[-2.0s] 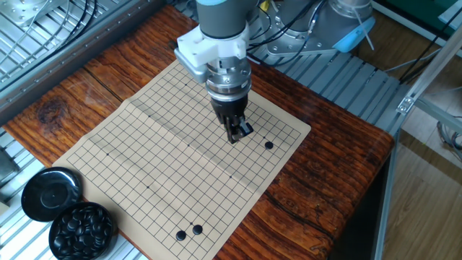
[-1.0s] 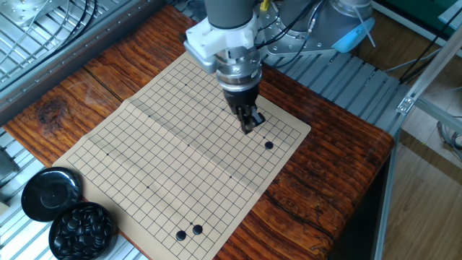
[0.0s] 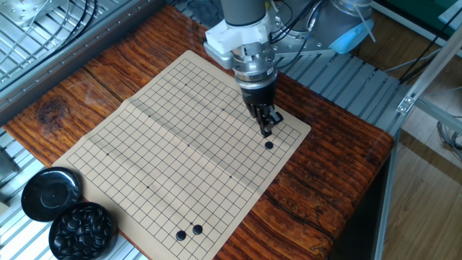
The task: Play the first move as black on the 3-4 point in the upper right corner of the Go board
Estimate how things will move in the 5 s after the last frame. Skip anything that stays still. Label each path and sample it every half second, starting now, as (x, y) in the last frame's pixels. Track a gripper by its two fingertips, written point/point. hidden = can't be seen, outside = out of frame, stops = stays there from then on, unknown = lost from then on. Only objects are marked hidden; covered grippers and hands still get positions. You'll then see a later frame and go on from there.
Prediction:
black Go stone: (266, 134) (271, 132) (271, 133) (272, 134) (275, 134) (277, 135) (282, 135) (280, 132) (277, 132) (274, 133) (273, 132)
gripper: (268, 133)/(268, 133) (272, 133)/(272, 133) (273, 132)/(273, 132) (273, 134)/(272, 134) (275, 135)/(275, 135) (278, 135)/(278, 135) (283, 136)/(283, 136) (282, 132)/(281, 132) (279, 133)/(278, 133) (276, 133)/(275, 133) (274, 133)/(274, 133)

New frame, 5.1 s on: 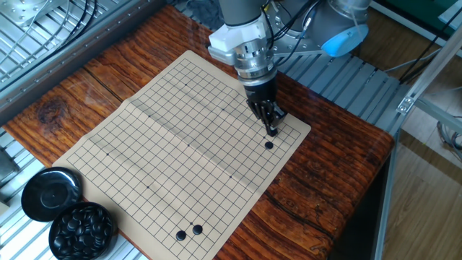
gripper: (275, 133)/(273, 132) (276, 134)/(271, 132) (277, 134)/(271, 131) (274, 134)/(269, 131) (275, 135)/(268, 131) (272, 134)/(264, 130) (267, 135)/(267, 135) (272, 138)/(271, 138) (278, 137)/(278, 136) (278, 134)/(277, 134) (277, 135)/(274, 134)

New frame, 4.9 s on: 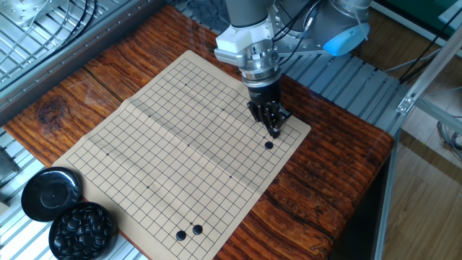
gripper: (277, 135)/(275, 134) (279, 136)/(273, 134) (280, 136)/(274, 134) (281, 136)/(273, 133) (280, 137)/(272, 134) (278, 137)/(269, 133) (276, 136)/(267, 132) stops

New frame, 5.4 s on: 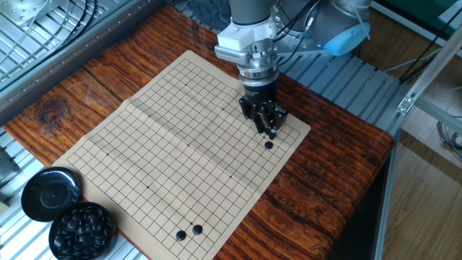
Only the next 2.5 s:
gripper: (274, 136)/(262, 131) (271, 136)/(259, 131) (266, 135)/(254, 130) (253, 129)/(252, 128) (237, 124)/(237, 124) (224, 120)/(223, 120)

